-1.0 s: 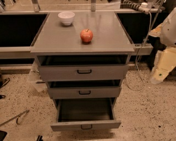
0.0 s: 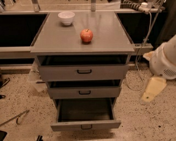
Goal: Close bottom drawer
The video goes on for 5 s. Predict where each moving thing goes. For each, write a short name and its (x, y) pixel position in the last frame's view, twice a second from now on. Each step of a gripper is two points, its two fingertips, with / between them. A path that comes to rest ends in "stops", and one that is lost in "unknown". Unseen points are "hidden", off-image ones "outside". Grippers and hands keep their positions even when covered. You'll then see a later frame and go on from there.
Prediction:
robot gripper with yellow fingers: (143, 56)/(143, 102) (136, 75)/(135, 118) (132, 84)/(130, 124) (123, 97)/(120, 132) (114, 110)/(109, 140) (108, 117)/(106, 140) (106, 124)/(103, 139) (103, 131)/(102, 139) (100, 137)/(100, 140) (99, 135)/(99, 138) (97, 134)/(98, 136)

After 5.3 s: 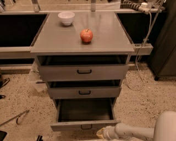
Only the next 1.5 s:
robot gripper with yellow fingers: (97, 134)/(98, 135) (93, 128)/(93, 130) (91, 125)/(92, 126) (91, 123)/(92, 125)

